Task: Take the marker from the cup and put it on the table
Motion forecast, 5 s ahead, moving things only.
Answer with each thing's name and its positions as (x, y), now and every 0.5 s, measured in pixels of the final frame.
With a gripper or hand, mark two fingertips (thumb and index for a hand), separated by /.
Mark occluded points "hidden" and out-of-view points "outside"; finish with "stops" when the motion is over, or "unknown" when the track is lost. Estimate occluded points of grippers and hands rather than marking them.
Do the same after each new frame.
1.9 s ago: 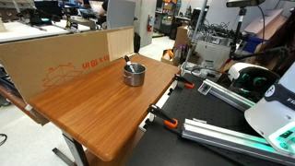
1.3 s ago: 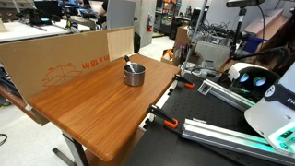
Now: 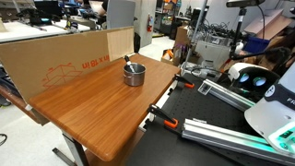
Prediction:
human hand: (240, 49)/(236, 52) (236, 34)/(231, 38) (241, 16)/(236, 19) (257, 5)/(252, 8) (255, 7)/(251, 10) (249, 14)/(245, 18) (245, 28)/(241, 31) (246, 38)/(241, 41) (247, 48)/(242, 50) (248, 54)/(243, 56) outside
gripper: outside outside outside outside outside outside outside (168, 21)/(159, 24) (153, 38)/(144, 44) (146, 49)/(137, 55) (140, 56)/(131, 63)

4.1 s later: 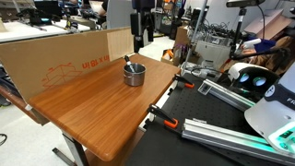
black and white marker: (131, 67) (131, 67) (131, 67) (131, 67) (130, 68) (134, 60) (138, 51) (143, 41) (147, 45) (149, 52) (149, 56)
human hand: (248, 49)/(242, 52) (249, 56)/(243, 58) outside outside outside outside outside outside outside outside outside
gripper: (150, 42)/(141, 47) (144, 52)/(135, 58) (139, 57)/(129, 65) (134, 59)/(124, 66) (129, 63)/(125, 66) (129, 64)/(127, 66) (129, 55)/(127, 56) (139, 35)/(137, 35) (149, 34)/(147, 34) (148, 47)/(146, 48) (149, 55)/(147, 56)

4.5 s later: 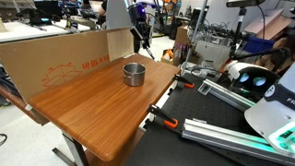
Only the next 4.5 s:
black and white marker: (149, 52) (149, 56) (149, 60) (149, 64) stops
gripper: (148, 48)/(146, 48) (149, 56)/(147, 57) (149, 58)/(147, 59) (148, 58)/(145, 59) (150, 55)/(141, 60) (148, 51)/(137, 56) (142, 36)/(130, 40) (136, 15)/(123, 16) (134, 12)/(121, 12) (134, 12)/(121, 12)

